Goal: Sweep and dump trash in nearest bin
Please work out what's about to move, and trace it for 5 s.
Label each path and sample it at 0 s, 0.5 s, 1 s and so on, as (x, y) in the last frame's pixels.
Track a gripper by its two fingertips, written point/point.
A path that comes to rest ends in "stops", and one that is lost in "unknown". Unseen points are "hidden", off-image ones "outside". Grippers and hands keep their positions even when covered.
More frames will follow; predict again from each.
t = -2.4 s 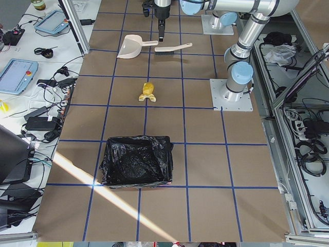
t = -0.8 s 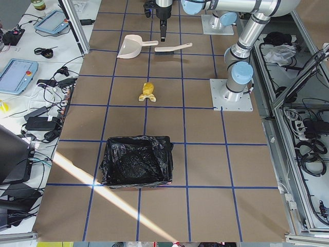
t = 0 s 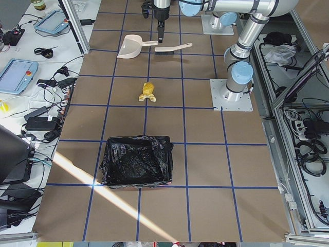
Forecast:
beige dustpan: (133, 46) (133, 46) (133, 46) (133, 46) (133, 46) (133, 46) (133, 46) (133, 45) (131, 45) (119, 50) (108, 55)
robot's left gripper: (160, 43)/(160, 32) (149, 48)/(149, 37) (139, 48)/(140, 38) (141, 42)/(143, 33) (146, 40)/(148, 32) (148, 43)/(151, 35) (151, 47)/(154, 39) (152, 46)/(154, 41) (152, 44)/(153, 41) (138, 40)/(140, 38) (126, 56)/(129, 53)
robot's right gripper: outside outside (176, 15)/(174, 7) (186, 37)/(183, 29) (186, 47)/(184, 39) (186, 49)/(183, 42) (186, 48)/(184, 43) stops

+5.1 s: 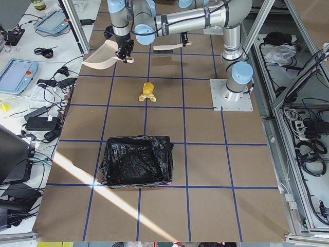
beige dustpan: (105, 57) (118, 75) (131, 93) (138, 104) (140, 108) (142, 113) stops
beige hand brush with dark bristles: (169, 48) (170, 48) (171, 48) (171, 51) (169, 58) (168, 64) (165, 73) (164, 79) (163, 84) (162, 86) (159, 91)
golden oval bread roll: (149, 87) (149, 87) (149, 87) hidden hidden hidden hidden hidden hidden (148, 92) (147, 96)
robot's left gripper: (126, 63)/(129, 60) (132, 90)/(137, 87) (137, 115)/(143, 114) (138, 121)/(144, 120) (139, 127)/(145, 127) (139, 131)/(145, 131) (138, 133)/(144, 133) (136, 132)/(142, 132) (135, 130)/(141, 130) stops
robot's right gripper: (184, 46)/(183, 44) (183, 46)/(184, 44) (183, 50)/(185, 48) (181, 59)/(184, 57) (181, 69)/(184, 67) (181, 72)/(183, 70) (179, 81)/(181, 78) (178, 87)/(180, 85) (176, 92)/(178, 90) (175, 94)/(177, 91) (175, 95)/(177, 93)

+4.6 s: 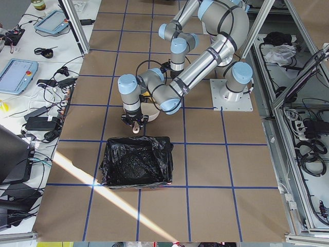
beige dustpan: (142, 113) (142, 112) (142, 111) (142, 110) (141, 109) (141, 106) (141, 103) (139, 99) (131, 98) (125, 105) (129, 126)
beige hand brush with dark bristles: (161, 86) (159, 92) (157, 95) (157, 93) (156, 91) (156, 88) (156, 80) (157, 64) (163, 53) (168, 47) (170, 47)
golden oval bread roll: (148, 92) (147, 97) (146, 100) (146, 101) (146, 101) (145, 100) (145, 99) (143, 95) (133, 92) (126, 98) (128, 119)
yellow sponge piece: hidden hidden hidden hidden hidden hidden hidden hidden hidden (114, 105) (116, 129)
pale crescent pastry: (146, 98) (144, 103) (144, 107) (144, 107) (145, 107) (145, 106) (146, 102) (145, 98) (138, 94) (134, 99) (137, 120)
robot's left gripper: (135, 128)/(140, 128) (136, 129)/(141, 129) (136, 128)/(141, 128) (135, 127)/(141, 127) (136, 127)/(141, 127) (137, 124)/(142, 124) (138, 120)/(143, 120) (138, 115)/(143, 115) (137, 119)/(143, 118) (137, 130)/(143, 127) (147, 154)/(154, 150)
robot's right gripper: (175, 94)/(177, 92) (175, 96)/(177, 93) (176, 98)/(176, 96) (172, 98)/(172, 97) (172, 91)/(172, 89) (174, 86)/(174, 83) (173, 80)/(173, 78) (174, 63)/(174, 60) (180, 50)/(180, 47) (184, 43)/(183, 41) (186, 44)/(186, 42)

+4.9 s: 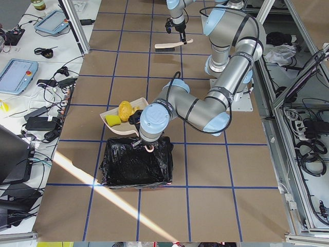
beige dustpan: (125, 118) (136, 145) (141, 162) (146, 177) (146, 176) (145, 177) (146, 175) (146, 171) (145, 167) (144, 163) (126, 135)
golden oval bread roll: (125, 111) (134, 138) (137, 152) (139, 164) (137, 157) (140, 155) (142, 153) stops
yellow sponge piece: (113, 120) (123, 151) (129, 166) (135, 179) (137, 174) (138, 175) (137, 170) (140, 168) (145, 169) (151, 170) (151, 168)
pale crescent pastry: (134, 112) (144, 140) (149, 155) (153, 168) (152, 162) (143, 162) hidden hidden hidden (141, 173) (141, 173)
robot's left gripper: (143, 145)/(149, 142) (160, 172)/(166, 167) (172, 190)/(177, 184) (174, 192)/(179, 186) (172, 186)/(177, 180) (172, 186)/(177, 180) (167, 180)/(173, 174) (165, 175)/(172, 170) (156, 164)/(163, 159) (147, 165)/(156, 162) (132, 141)/(140, 139)
robot's right gripper: (186, 44)/(185, 41) (186, 45)/(186, 43) (186, 45)/(186, 43) (185, 46)/(185, 43) (185, 46)/(185, 44) (185, 47)/(185, 44) (185, 49)/(185, 43) (182, 47)/(182, 41) (169, 34)/(169, 27) (154, 12)/(154, 5) outside

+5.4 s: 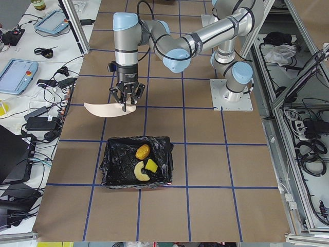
beige dustpan: (109, 110) (107, 81) (107, 59) (115, 47) (122, 47) (128, 48) (130, 48) (131, 48) stops
robot's left gripper: (125, 113)/(132, 111) (124, 79)/(129, 77) (129, 57)/(131, 53) (136, 45)/(137, 42) (141, 44)/(143, 40) (147, 46)/(148, 43) (149, 45)/(149, 42) (150, 45)/(151, 42) (151, 44)/(152, 39) (147, 43)/(148, 34) (134, 53)/(134, 43)

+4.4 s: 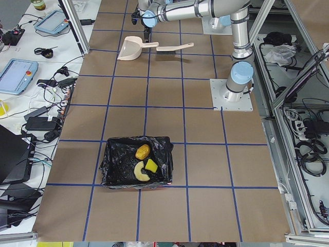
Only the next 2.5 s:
robot's left gripper: (148, 42)/(150, 34) (135, 51)/(135, 41) (137, 60)/(136, 48) (147, 51)/(145, 40) (150, 43)/(150, 33) (150, 42)/(150, 32)

